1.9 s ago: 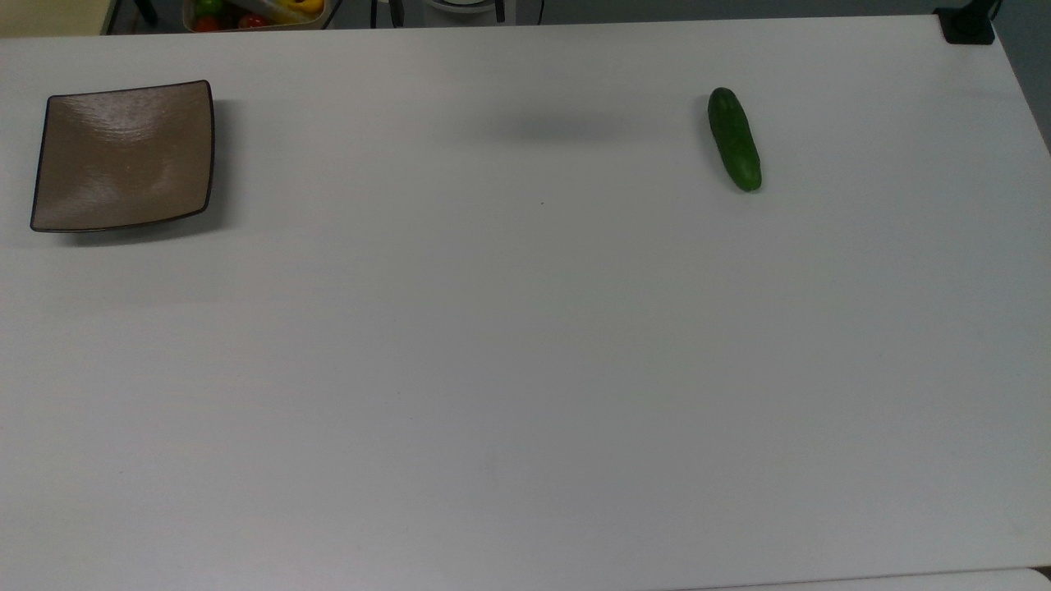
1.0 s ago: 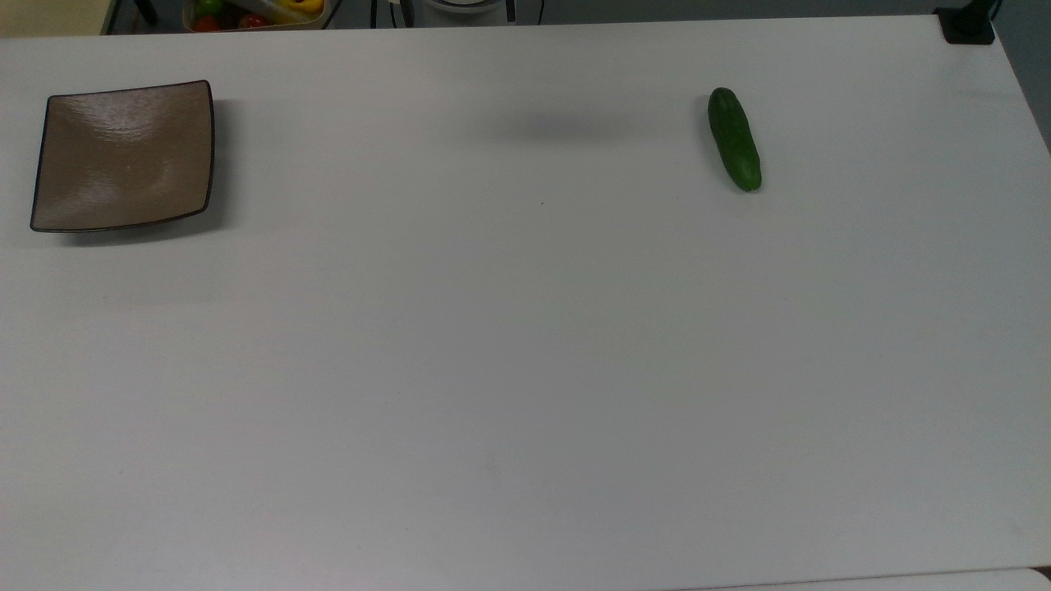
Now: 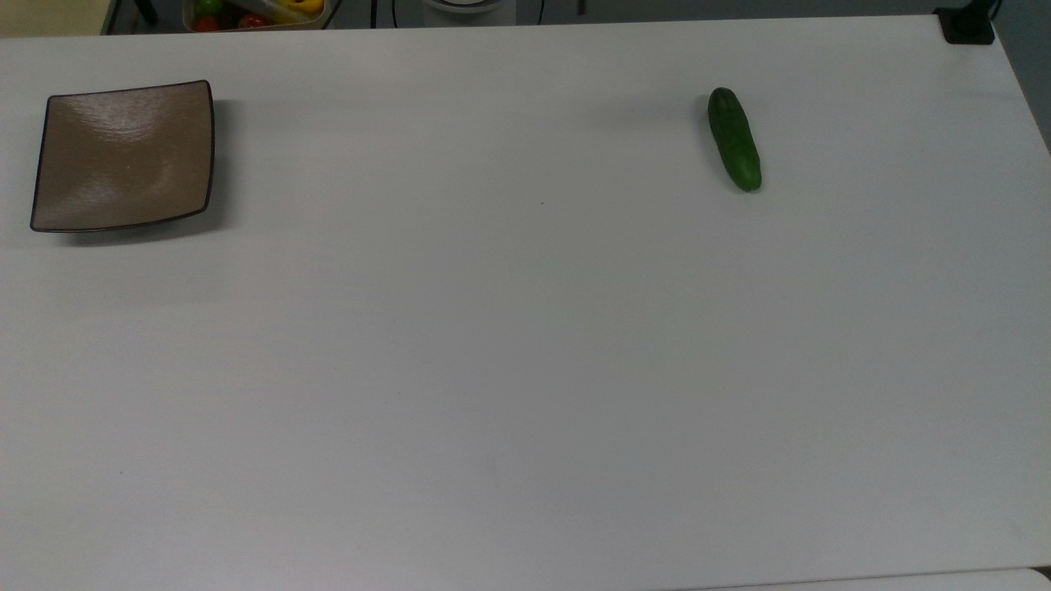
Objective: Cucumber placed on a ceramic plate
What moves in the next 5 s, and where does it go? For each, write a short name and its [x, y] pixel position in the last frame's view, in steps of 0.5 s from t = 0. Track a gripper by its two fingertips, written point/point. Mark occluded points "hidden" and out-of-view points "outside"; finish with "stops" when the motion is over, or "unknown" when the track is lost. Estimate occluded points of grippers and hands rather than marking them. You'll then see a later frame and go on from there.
green cucumber: [734, 140] [734, 140] [734, 140] [734, 140] [734, 140] [734, 140] [736, 138] [739, 116] [698, 55] [593, 30] [434, 24]
gripper: [579, 11]/outside [638, 35]/[709, 13] [669, 67]/[736, 45] [694, 109]/[759, 94] [702, 129]/[764, 115] [709, 137]/[747, 128] [714, 137]/[743, 130] [725, 124]/[755, 116] [680, 39]/[715, 31] [583, 22]/[622, 14] [405, 32]/[445, 23]

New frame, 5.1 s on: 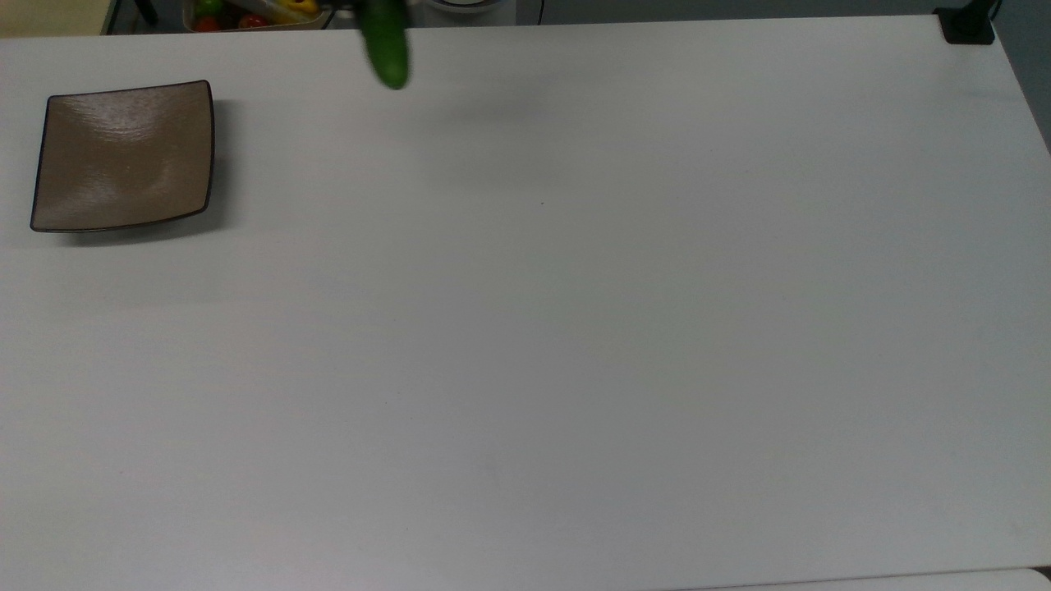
green cucumber: [383, 25] [205, 60] [141, 107] [120, 140] [115, 162] stops
gripper: [352, 35]/[392, 27] [184, 70]/[224, 66] [112, 116]/[150, 115] [94, 143]/[131, 143] [100, 155]/[136, 155] [81, 151]/[147, 151] [67, 138]/[147, 138] [93, 66]/[180, 65] outside outside/[408, 1] [353, 13]/[446, 13]

